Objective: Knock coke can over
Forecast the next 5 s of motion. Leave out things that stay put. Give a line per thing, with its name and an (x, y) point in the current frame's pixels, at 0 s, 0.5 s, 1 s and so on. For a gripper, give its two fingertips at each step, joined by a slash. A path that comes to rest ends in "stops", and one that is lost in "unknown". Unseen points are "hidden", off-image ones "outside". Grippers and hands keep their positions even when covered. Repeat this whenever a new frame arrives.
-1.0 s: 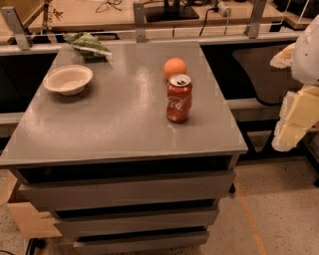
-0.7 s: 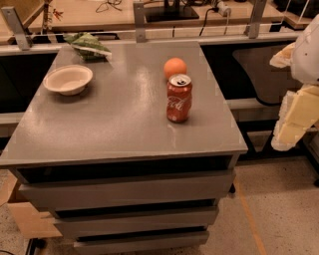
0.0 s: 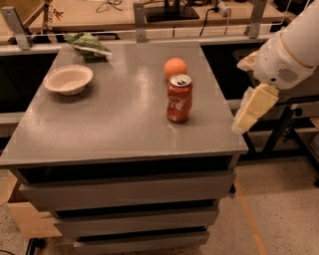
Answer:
red coke can: (179, 99) (179, 99) (179, 99) (179, 99) (176, 99) (172, 99) (169, 96) (178, 92) (184, 93) (183, 99) (179, 105)
robot gripper: (237, 130)/(239, 65) (214, 121)/(220, 64) (197, 119)/(204, 67) (187, 118)/(194, 71) (177, 110)/(184, 77) (170, 102)/(178, 80) (168, 99)/(175, 76) (177, 97)/(178, 73) (183, 100)/(179, 76) (182, 108)/(175, 86) (177, 115)/(169, 93)

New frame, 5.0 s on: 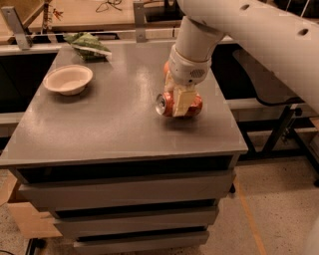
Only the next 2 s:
red coke can: (179, 105) (177, 105) (177, 106) (175, 110) (172, 110)
robot gripper: (177, 115)/(169, 93) (175, 116)/(168, 93) (175, 117)/(168, 93) (184, 122)/(169, 86) (203, 122)/(178, 63)

